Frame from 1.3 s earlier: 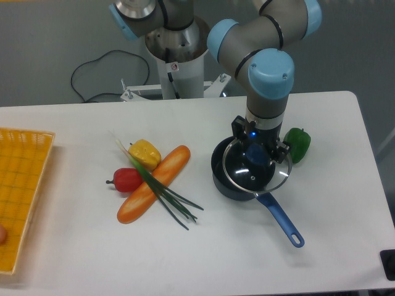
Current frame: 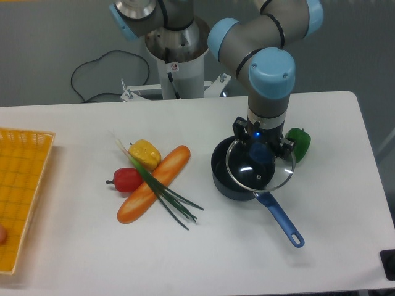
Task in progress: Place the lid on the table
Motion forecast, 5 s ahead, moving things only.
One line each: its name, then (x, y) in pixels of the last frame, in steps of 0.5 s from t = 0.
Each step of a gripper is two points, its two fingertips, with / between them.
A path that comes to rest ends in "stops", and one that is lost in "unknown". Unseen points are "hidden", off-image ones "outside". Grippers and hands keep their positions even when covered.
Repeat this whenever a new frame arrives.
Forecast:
glass lid with blue knob: (260, 164) (269, 166) (288, 172) (310, 178) (327, 183) (334, 186) (332, 189) (329, 192) (324, 194) (320, 197) (316, 198)
gripper: (271, 159)/(252, 150) (275, 160)/(254, 154) (302, 162)/(280, 157) (323, 171)/(301, 168) (342, 175)/(319, 172) (348, 177)/(326, 174) (346, 180)/(324, 178) (346, 185)/(324, 182) (336, 188)/(315, 185) (333, 190)/(312, 187) (329, 193)/(309, 190)

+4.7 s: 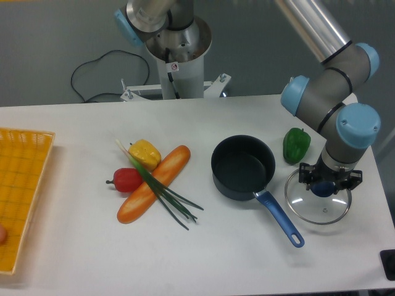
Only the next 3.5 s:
glass lid with blue knob: (318, 197) (315, 199) (313, 200) (311, 201) (308, 201) stops
gripper: (331, 191)/(311, 188) (328, 193)/(308, 190) (326, 194)/(306, 191) (324, 196)/(303, 192) (322, 196)/(301, 192) (321, 198)/(298, 194) (326, 198)/(295, 192) (331, 198)/(297, 191)

